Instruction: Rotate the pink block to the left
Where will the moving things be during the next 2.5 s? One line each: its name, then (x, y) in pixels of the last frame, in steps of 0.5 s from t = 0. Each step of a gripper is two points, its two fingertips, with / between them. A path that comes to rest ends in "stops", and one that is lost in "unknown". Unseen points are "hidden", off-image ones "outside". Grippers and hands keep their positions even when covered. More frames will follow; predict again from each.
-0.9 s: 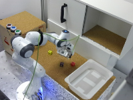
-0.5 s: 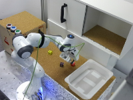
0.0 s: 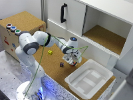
gripper: (76, 63)/(70, 59) (77, 64)/(72, 60) (75, 62)/(72, 61) (73, 60)/(71, 60) (74, 61)/(72, 62) (75, 61)/(73, 62)

